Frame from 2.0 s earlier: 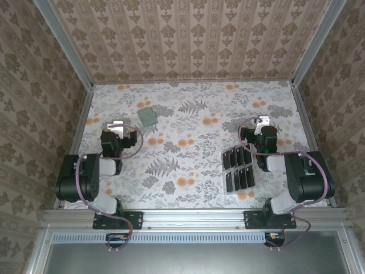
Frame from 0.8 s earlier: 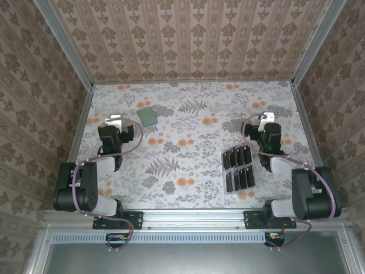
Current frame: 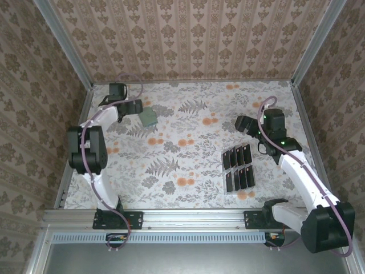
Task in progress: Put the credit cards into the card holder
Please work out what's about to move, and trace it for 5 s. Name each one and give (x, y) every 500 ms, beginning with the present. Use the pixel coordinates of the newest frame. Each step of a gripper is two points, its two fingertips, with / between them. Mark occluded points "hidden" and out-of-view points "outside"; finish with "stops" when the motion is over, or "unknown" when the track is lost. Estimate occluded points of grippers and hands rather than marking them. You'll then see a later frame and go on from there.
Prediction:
green card holder: (147, 116) (147, 116) (149, 119) (168, 137) (176, 145) (177, 146) (177, 146) (181, 151) (186, 159) (184, 168) (184, 168)
robot's left gripper: (120, 108)/(138, 106) (136, 101)/(153, 101) (146, 111)/(162, 112) (158, 128)/(175, 130) (161, 133)/(180, 132) (135, 134)/(152, 127) (135, 137)/(151, 128) (138, 138)/(154, 130) (142, 138)/(157, 129) (147, 139)/(162, 131) (147, 144)/(163, 135)
robot's right gripper: (240, 120)/(259, 126) (223, 130)/(242, 134) (224, 132)/(244, 135) (225, 131)/(244, 135) (214, 141)/(232, 143) (185, 138)/(199, 137) (176, 136)/(188, 135) (182, 143)/(189, 143) (188, 153)/(195, 152) (182, 162)/(195, 162) (183, 165)/(194, 159)

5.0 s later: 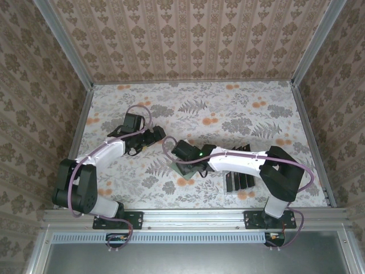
green card holder: (184, 168) (185, 168) (186, 166) (188, 164) (189, 164) (189, 162) (193, 158) (194, 157) (191, 158) (191, 157) (192, 153)
robot's left gripper: (147, 144)/(163, 135) (146, 144)/(162, 135) (146, 144)/(162, 135) (146, 144)/(162, 135) (147, 145)/(163, 136) (147, 145)/(163, 136) (147, 144)/(163, 136) (149, 144)/(165, 135) (165, 143)/(178, 135) (166, 147)/(179, 139) (165, 147)/(179, 139)
robot's right gripper: (183, 165)/(194, 159) (183, 166)/(191, 158) (187, 162)/(191, 158) (190, 159)/(190, 159) (186, 160)/(193, 156) (189, 162)/(197, 157) (195, 155)/(199, 153) (196, 155)/(196, 155) (189, 153)/(190, 153) (188, 153)/(198, 151) (191, 154)/(199, 152)

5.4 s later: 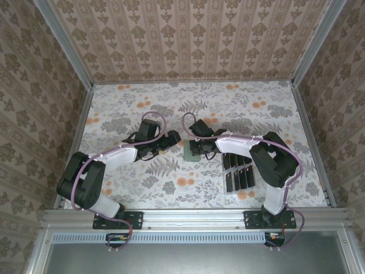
green card holder: (192, 151) (191, 150) (191, 150) (191, 149) (190, 148) (191, 151) (186, 152) (185, 158) (181, 159) (180, 160) (178, 161)
robot's left gripper: (165, 147)/(179, 139) (168, 147)/(181, 140) (178, 143)/(189, 138) (184, 143)/(191, 139) (188, 139)/(189, 139) (186, 144)/(186, 144) (178, 144)/(180, 143) (168, 146)/(178, 143) (169, 148)/(179, 146) (167, 152)/(171, 151) (163, 157)/(163, 157)
robot's right gripper: (195, 149)/(197, 149) (195, 148)/(195, 148) (195, 148)/(195, 148) (194, 147)/(195, 148) (195, 147)/(195, 147) (199, 150)/(200, 150) (197, 149)/(197, 149) (190, 147)/(190, 147) (189, 147)/(190, 147) (191, 149)/(191, 149) (197, 155)/(199, 156)

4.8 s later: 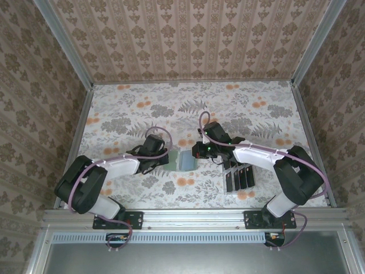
robot's left gripper: (165, 157)/(165, 156) (160, 157)/(161, 157) (160, 158)/(160, 158) (159, 158)/(160, 158) (151, 149)/(165, 148) (153, 155)/(163, 155) (153, 161)/(162, 161) stops
robot's right gripper: (193, 152)/(193, 152) (202, 158)/(208, 158) (189, 154)/(195, 154) (196, 158)/(202, 159) (192, 156)/(198, 157) (185, 156)/(191, 157) (184, 159)/(190, 159) (183, 160)/(190, 161) (183, 157)/(190, 158) (182, 158)/(189, 159) (179, 159)/(187, 160)

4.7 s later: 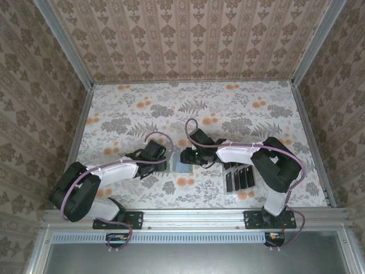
robot's left gripper: (154, 163)/(163, 162) (154, 163)/(163, 162) (153, 162)/(163, 162) (145, 160)/(155, 157) (139, 163)/(150, 159) (145, 160)/(158, 158) (149, 161)/(161, 161) (150, 163)/(162, 163) (148, 163)/(161, 163) (151, 164)/(163, 164) (156, 166)/(168, 167)
robot's right gripper: (182, 160)/(189, 160) (177, 159)/(184, 160) (173, 158)/(180, 160) (164, 156)/(171, 157) (161, 156)/(169, 157) (174, 155)/(183, 155) (178, 158)/(187, 158) (175, 159)/(183, 159) (169, 158)/(177, 159) (166, 156)/(174, 158) (165, 155)/(173, 158)

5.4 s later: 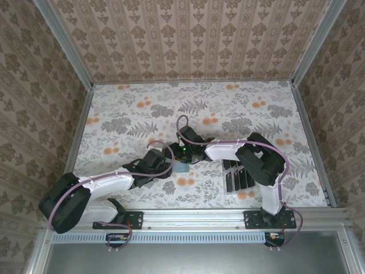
robot's left gripper: (156, 166)/(168, 167) (155, 165)/(168, 166) (153, 161)/(167, 162) (147, 159)/(162, 159) (146, 160)/(162, 159) (146, 155)/(165, 154) (146, 152)/(165, 150) stops
robot's right gripper: (165, 155)/(173, 158) (170, 155)/(178, 158) (163, 153)/(172, 156) (154, 155)/(162, 158) (161, 143)/(170, 144) (205, 144)/(216, 145) (220, 151)/(229, 151) (224, 155)/(231, 155) (224, 156)/(230, 155) (225, 158)/(231, 157) (224, 159)/(229, 158)

